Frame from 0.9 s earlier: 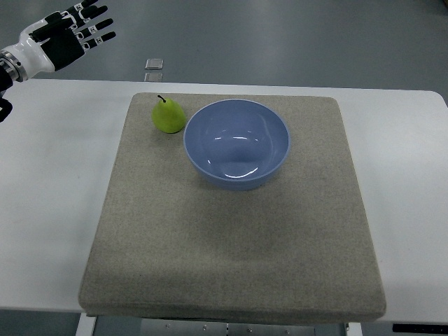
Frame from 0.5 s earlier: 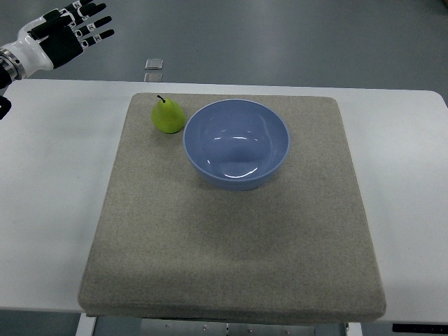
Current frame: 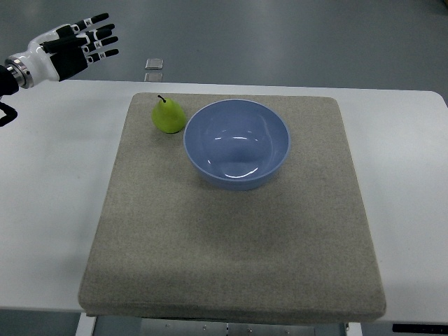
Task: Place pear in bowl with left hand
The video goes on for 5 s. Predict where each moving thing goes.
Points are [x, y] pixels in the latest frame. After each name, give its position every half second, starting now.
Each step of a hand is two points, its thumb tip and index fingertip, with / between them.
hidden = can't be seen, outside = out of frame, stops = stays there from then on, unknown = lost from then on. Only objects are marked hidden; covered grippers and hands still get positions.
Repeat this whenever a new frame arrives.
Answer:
green pear: [169, 116] [169, 116] [169, 116] [169, 116] [169, 116] [170, 116] [168, 97] [166, 72] [201, 88] [224, 127] [234, 153]
black and white robot hand: [85, 41]/[107, 15] [116, 71]/[136, 38] [147, 101]/[165, 61] [162, 122]/[181, 81] [168, 132]/[186, 93] [170, 135]/[187, 101] [170, 117]/[185, 86] [169, 93]/[183, 64] [200, 110]/[221, 83] [219, 149]/[244, 125] [223, 150]/[261, 108]

